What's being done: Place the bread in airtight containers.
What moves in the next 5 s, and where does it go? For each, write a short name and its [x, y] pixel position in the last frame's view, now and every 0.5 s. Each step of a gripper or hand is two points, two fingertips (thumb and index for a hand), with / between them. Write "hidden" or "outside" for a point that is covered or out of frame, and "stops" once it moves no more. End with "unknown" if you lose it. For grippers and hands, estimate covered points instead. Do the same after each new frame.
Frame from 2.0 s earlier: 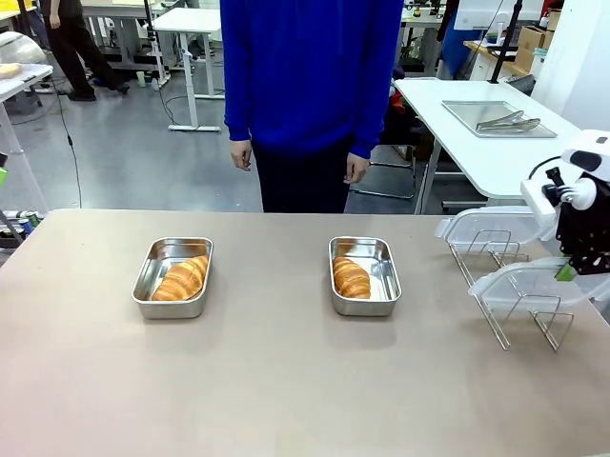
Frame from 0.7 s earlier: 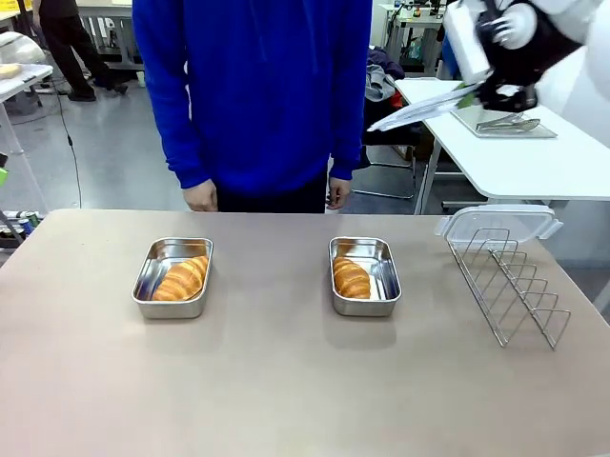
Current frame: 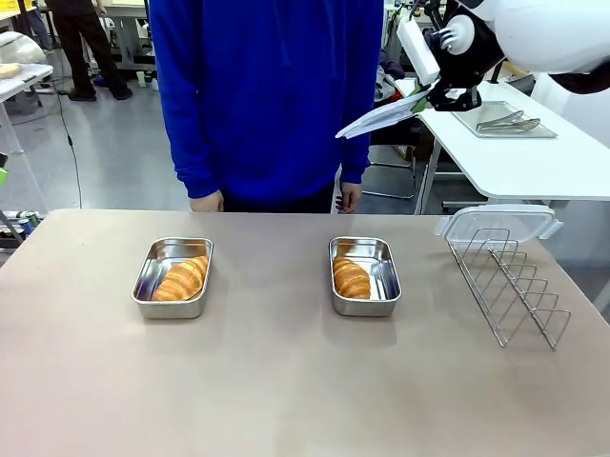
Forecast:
clear plastic lid: [390, 113] [391, 114] [392, 114] [393, 113] [395, 111] [358, 132] [297, 156] [190, 225] [173, 269] stops
hand on the left: [221, 208]/[217, 217] [285, 161]/[293, 175] [371, 112]/[381, 139] [371, 119]/[372, 131] [371, 119]/[371, 131] [328, 119]/[328, 146] [277, 144]/[266, 166] [168, 213]/[138, 229] [147, 263]/[123, 279] [148, 262]/[126, 274] [149, 261]/[128, 270]
hand on the right: [343, 207]/[339, 210] [392, 141]/[388, 160] [425, 107]/[422, 128] [418, 90]/[418, 118] [417, 88]/[417, 115] [381, 119]/[383, 140] [306, 146]/[322, 164] [226, 214]/[240, 235] [207, 257]/[222, 275] [205, 259]/[216, 275] [204, 260]/[211, 276]
robot's right gripper: [412, 101]/[415, 108] [412, 102]/[415, 109] [412, 102]/[416, 109] [413, 102]/[417, 110] [410, 80]/[431, 124] [456, 49]/[460, 87] [582, 63]/[574, 90] outside outside stops

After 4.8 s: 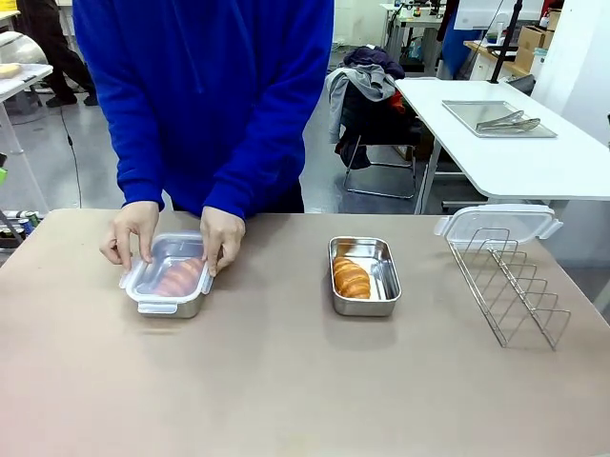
clear plastic lid: [498, 227] [498, 227] [498, 227] [498, 227] [498, 226] [498, 225] [508, 192] [522, 150] [536, 109] [507, 109] [468, 120]
hand on the left: [149, 261]/[128, 270] [149, 262]/[130, 270] [154, 268]/[139, 284] [159, 275]/[148, 297] [164, 279]/[156, 308] [169, 273]/[158, 309] [188, 252]/[179, 282] [211, 227]/[206, 248] [235, 203]/[232, 214] [251, 198]/[248, 207] [267, 198]/[262, 206]
hand on the right: [204, 260]/[213, 275] [205, 261]/[210, 276] [193, 253]/[197, 268] [181, 246]/[184, 259] [172, 240]/[175, 252] [176, 238]/[176, 252] [217, 226]/[215, 238] [266, 211]/[264, 221] [315, 195]/[312, 203] [336, 191]/[333, 199] [349, 190]/[347, 198]
robot's right gripper: outside [578, 138]/[578, 176] [521, 182]/[535, 220] [503, 194]/[519, 230] [498, 211]/[502, 220] [505, 208]/[509, 217] [506, 211]/[508, 217] [519, 189]/[521, 195] [570, 95]/[573, 102] [509, 67]/[512, 77] [450, 118]/[454, 126]

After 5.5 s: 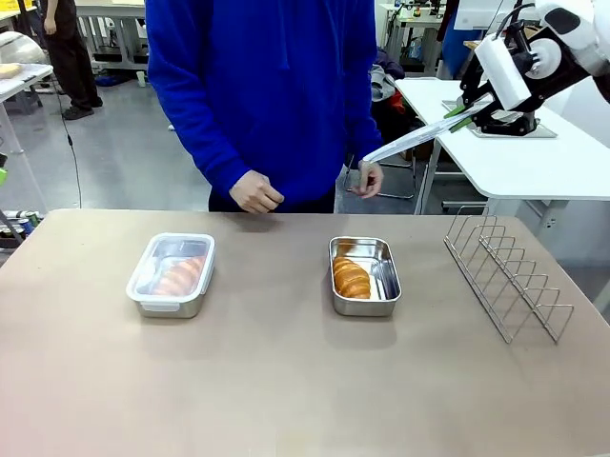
clear plastic lid: [429, 130] [429, 130] [431, 130] [430, 131] [422, 142] [402, 187] [382, 232] [366, 268] stops
hand on the left: [282, 198]/[275, 206] [338, 155]/[352, 167] [392, 143]/[401, 152] [390, 144]/[399, 153] [383, 154]/[389, 163] [368, 194]/[364, 203] [352, 234]/[338, 242] [340, 266]/[319, 278] [339, 269]/[330, 297] [381, 284]/[377, 308] [309, 258]/[305, 275]
hand on the right: [362, 189]/[361, 197] [435, 118]/[424, 149] [453, 111]/[441, 136] [448, 114]/[439, 137] [442, 128]/[432, 146] [424, 175]/[421, 190] [406, 221]/[411, 233] [390, 258]/[402, 268] [386, 255]/[398, 268] [356, 227]/[368, 243] [347, 214]/[353, 227]
robot's right gripper: [449, 119]/[453, 128] [449, 119]/[453, 128] [450, 119]/[453, 128] [449, 113]/[459, 136] [506, 54]/[516, 103] outside outside outside stops

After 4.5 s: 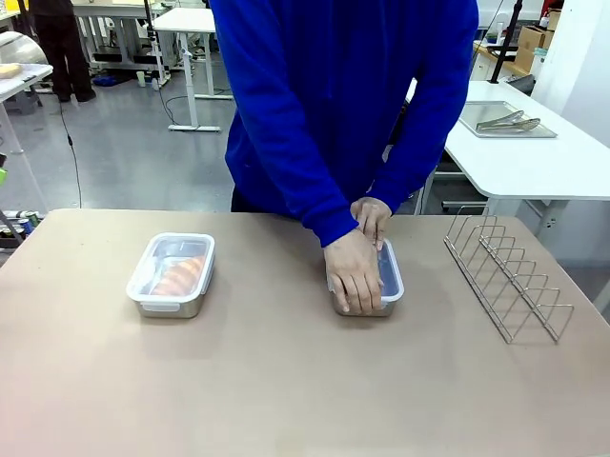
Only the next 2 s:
hand on the left: [381, 284]/[377, 308] [309, 258]/[305, 275] [238, 231]/[233, 243] [180, 210]/[175, 217] outside
hand on the right: [356, 227]/[368, 243] [347, 214]/[353, 227] [337, 202]/[337, 211] [327, 196]/[324, 202] [314, 209]/[319, 216]

